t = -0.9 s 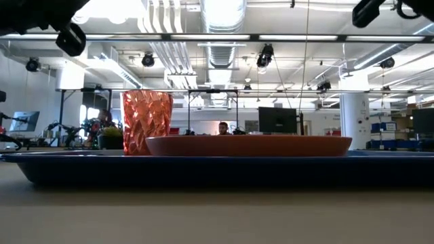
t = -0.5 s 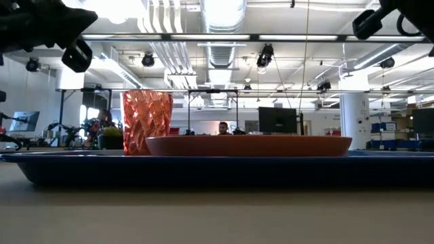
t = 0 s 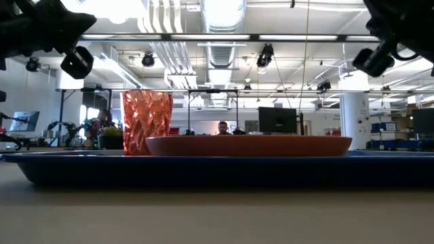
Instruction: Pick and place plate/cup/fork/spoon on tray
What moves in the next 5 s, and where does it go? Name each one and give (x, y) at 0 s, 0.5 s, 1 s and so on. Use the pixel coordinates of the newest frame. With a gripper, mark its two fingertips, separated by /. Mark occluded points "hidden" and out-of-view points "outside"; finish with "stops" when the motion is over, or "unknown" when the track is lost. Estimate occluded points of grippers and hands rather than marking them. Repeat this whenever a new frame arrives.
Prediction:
left gripper: (96, 20)/(94, 16) (107, 56)/(106, 54) (117, 76)/(117, 73) (120, 87)/(119, 84) stops
right gripper: (364, 2)/(366, 0) (355, 37)/(357, 32) (350, 40)/(353, 35) (340, 56)/(342, 54) (325, 76)/(326, 73) (332, 91)/(333, 88) (330, 96)/(331, 94) stops

